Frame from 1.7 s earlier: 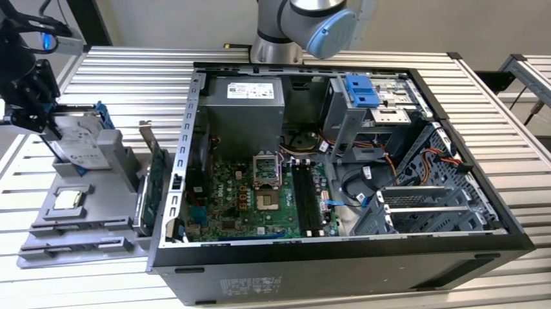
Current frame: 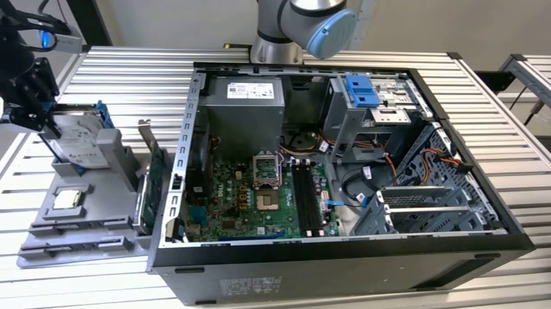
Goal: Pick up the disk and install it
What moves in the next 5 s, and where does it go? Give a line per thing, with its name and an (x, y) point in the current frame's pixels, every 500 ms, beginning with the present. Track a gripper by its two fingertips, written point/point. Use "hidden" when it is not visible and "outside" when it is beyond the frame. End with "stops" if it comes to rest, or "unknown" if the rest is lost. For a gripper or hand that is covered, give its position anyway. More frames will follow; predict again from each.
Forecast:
hard disk in blue caddy: (81, 138) (80, 138) (80, 138) (80, 138) (77, 135) (73, 130) (70, 125) (69, 123) (68, 120) (67, 119) (67, 115)
gripper: (54, 134)/(54, 134) (54, 135)/(54, 135) (54, 134)/(54, 134) (53, 134)/(53, 134) (52, 133)/(52, 133) (46, 124)/(46, 124) (43, 120)/(43, 120) (40, 116)/(40, 116) (39, 115)/(39, 115) stops

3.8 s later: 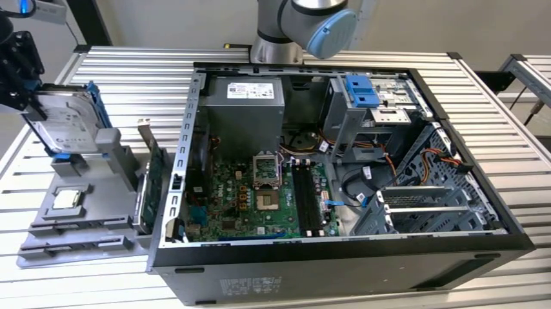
hard disk in blue caddy: (68, 121) (67, 119) (67, 117) (66, 112) (65, 108) (64, 102) (64, 101) (63, 100) (62, 96) (60, 90) (57, 81)
gripper: (39, 115)/(39, 115) (38, 114)/(38, 114) (39, 112)/(39, 112) (39, 108)/(39, 108) (38, 103)/(38, 103) (35, 97)/(35, 97) (35, 97)/(35, 97) (35, 97)/(35, 97) (32, 93)/(32, 93) (28, 85)/(28, 85) (22, 75)/(22, 75)

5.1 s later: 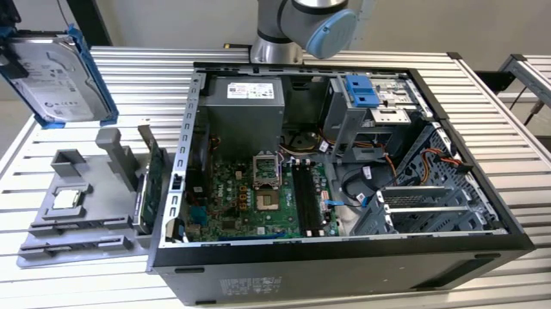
hard disk in blue caddy: (56, 79) (51, 67) (45, 55) (39, 44) (35, 34) (31, 26) (29, 25) (28, 25) (28, 25) (27, 22) (24, 16)
gripper: (21, 73)/(21, 73) (14, 61)/(14, 61) (3, 46)/(3, 46) outside outside outside outside outside outside outside outside

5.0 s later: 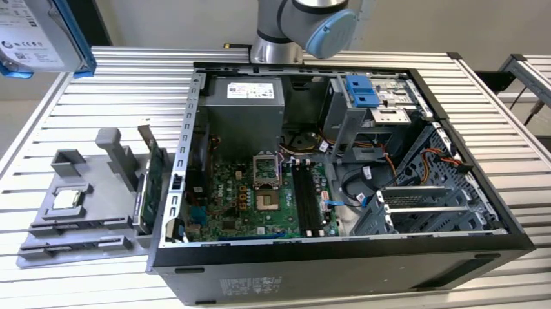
hard disk in blue caddy: (24, 16) (24, 15) (28, 14) (40, 13) (53, 13) (69, 13) (86, 13) (108, 13) (128, 13) (147, 13) (167, 13)

